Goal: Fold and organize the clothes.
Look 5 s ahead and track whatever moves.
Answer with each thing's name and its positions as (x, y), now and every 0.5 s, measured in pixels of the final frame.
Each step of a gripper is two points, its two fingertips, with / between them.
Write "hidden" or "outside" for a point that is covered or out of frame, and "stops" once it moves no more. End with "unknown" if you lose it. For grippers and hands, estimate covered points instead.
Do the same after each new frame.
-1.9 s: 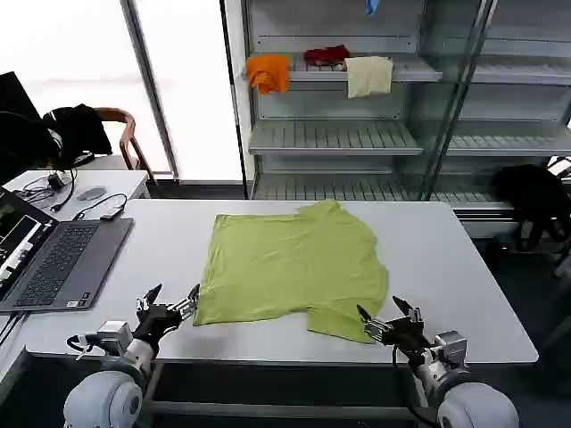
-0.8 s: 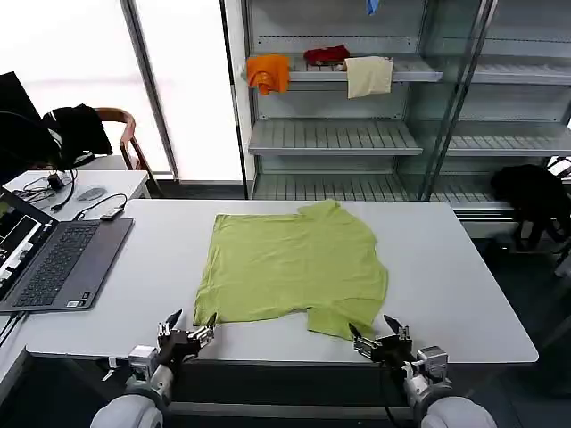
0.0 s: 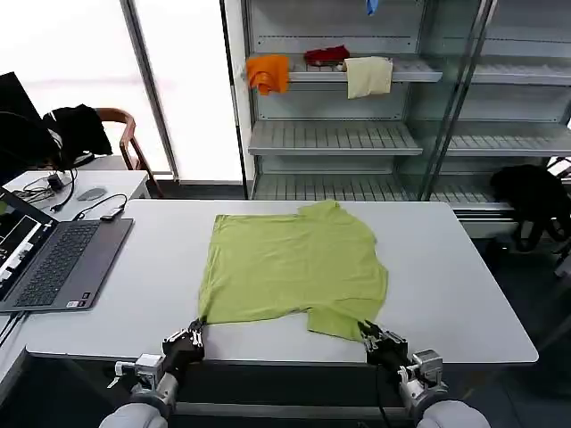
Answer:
green T-shirt: (295, 268) (295, 267) (295, 260) (293, 252) (293, 248) stops
robot's left gripper: (202, 318)/(202, 318) (200, 314)/(200, 314) (197, 286)/(197, 286) (202, 260)/(202, 260) (205, 254)/(205, 254) (190, 256)/(219, 256) (185, 250)/(214, 251) (183, 260)/(212, 261) (188, 272)/(216, 274) (204, 276)/(205, 276) (206, 275)/(206, 275)
robot's right gripper: (363, 319)/(363, 319) (363, 311)/(363, 311) (356, 283)/(356, 283) (348, 248)/(348, 248) (345, 235)/(345, 235) (334, 232)/(361, 230) (346, 226)/(372, 225) (364, 241)/(392, 238) (375, 265)/(390, 264) (378, 271)/(378, 271) (381, 272)/(381, 272)

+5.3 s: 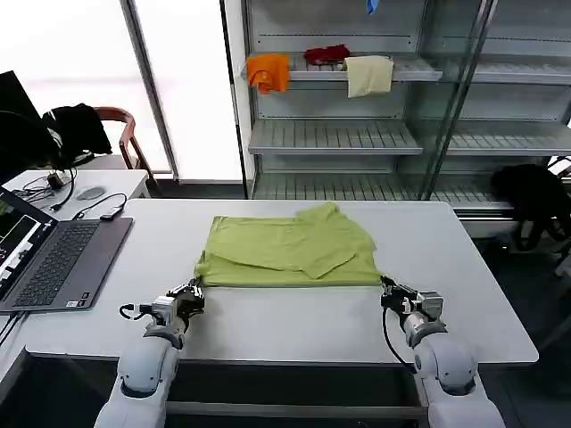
green T-shirt: (290, 250) (280, 268) (271, 286) (269, 291) stops
robot's left gripper: (200, 275)/(200, 275) (184, 290)/(184, 290) (162, 313)/(183, 313) (147, 323)/(181, 323) (144, 305)/(179, 304) (167, 261)/(197, 262) (177, 246)/(204, 248) (186, 246)/(212, 249) (195, 245)/(207, 246) (202, 249)/(202, 249) (203, 248)/(203, 248)
robot's right gripper: (383, 274)/(383, 274) (372, 291)/(372, 291) (365, 315)/(365, 315) (356, 333)/(388, 326) (361, 297)/(393, 291) (334, 252)/(362, 248) (316, 237)/(342, 234) (310, 232)/(335, 229) (316, 235)/(326, 233) (320, 235)/(320, 235) (321, 235)/(321, 235)

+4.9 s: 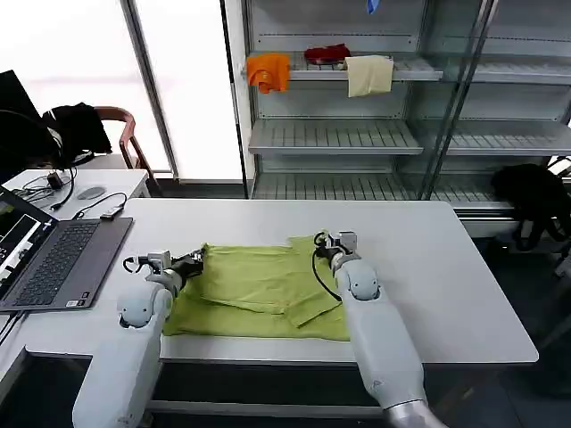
green T-shirt: (269, 291) (269, 292) (269, 298) (269, 305) (269, 307) (269, 308) (269, 309) (269, 309) (269, 309) (267, 308) (240, 304)
robot's left gripper: (203, 248)/(203, 248) (199, 246)/(199, 246) (195, 258)/(195, 259) (190, 273)/(190, 273) (188, 280)/(188, 280) (175, 280)/(203, 285) (172, 277)/(201, 280) (163, 285)/(192, 284) (180, 293)/(181, 293) (185, 295)/(185, 295) (167, 290)/(167, 290)
robot's right gripper: (321, 236)/(321, 236) (322, 231)/(322, 231) (327, 243)/(327, 243) (332, 268)/(332, 268) (336, 282)/(336, 282) (331, 288)/(361, 281) (349, 288)/(379, 280) (355, 252)/(388, 248) (353, 239)/(387, 236) (355, 239)/(389, 236) (358, 240)/(392, 237)

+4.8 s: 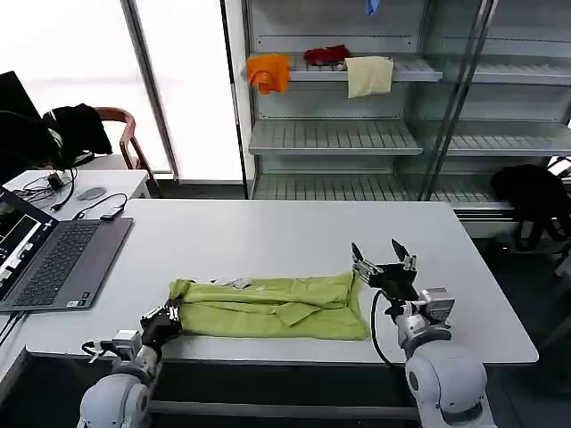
green T-shirt: (266, 308) (201, 299) (195, 296) (200, 296) (210, 298) stops
robot's left gripper: (181, 295)/(181, 295) (123, 276)/(123, 276) (92, 251)/(92, 251) (168, 257)/(168, 257) (222, 267)/(223, 267) (228, 272)/(258, 277) (249, 280)/(278, 285) (243, 272)/(273, 275) (158, 265)/(189, 265) (147, 279)/(177, 277) (158, 289)/(177, 287)
robot's right gripper: (356, 239)/(390, 236) (356, 240)/(389, 237) (350, 246)/(381, 240) (355, 251)/(385, 244) (355, 252)/(385, 245) stops

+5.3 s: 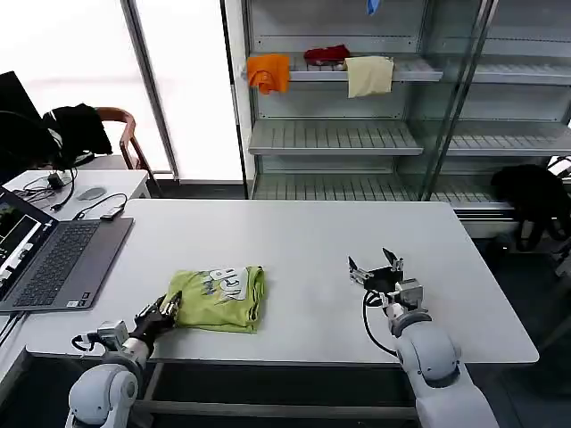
green T-shirt: (213, 300) (170, 287) (127, 273) (102, 266) (149, 276) (206, 280) (226, 282) (234, 284) (235, 284) (245, 283) (277, 280)
robot's left gripper: (173, 292)/(173, 292) (178, 292)/(178, 292) (130, 266)/(130, 266) (70, 225)/(71, 225) (161, 259)/(161, 259) (228, 263)/(244, 270) (259, 246)/(289, 257) (209, 240)/(239, 244) (186, 249)/(216, 251) (182, 256)/(212, 258) (186, 259)/(216, 260)
robot's right gripper: (351, 253)/(380, 246) (355, 253)/(385, 245) (355, 253)/(384, 245) (354, 257)/(383, 250) (357, 262)/(386, 257) (349, 254)/(378, 247) (326, 255)/(355, 249) (276, 273)/(303, 266) (269, 287)/(269, 287) (276, 286)/(276, 286) (310, 276)/(310, 276)

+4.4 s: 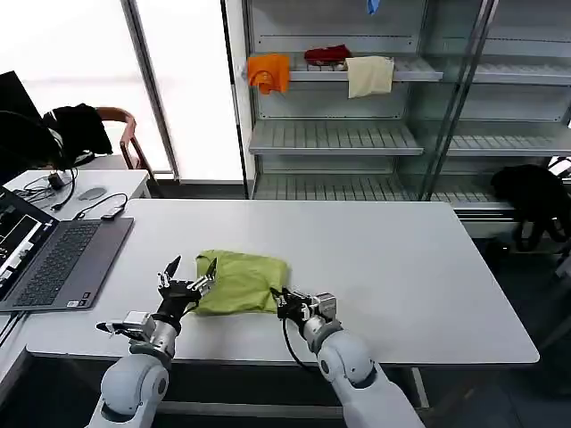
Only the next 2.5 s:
green T-shirt: (239, 284) (270, 280) (290, 278) stops
robot's left gripper: (182, 255)/(213, 257) (184, 258)/(215, 260) (188, 259)/(218, 260) (180, 269)/(210, 270) (160, 270)/(192, 269) (154, 269)/(185, 265)
robot's right gripper: (272, 288)/(272, 288) (302, 278)/(302, 278) (314, 275)/(340, 265) (346, 274)/(373, 260) (394, 268)/(424, 257) (392, 270)/(424, 262)

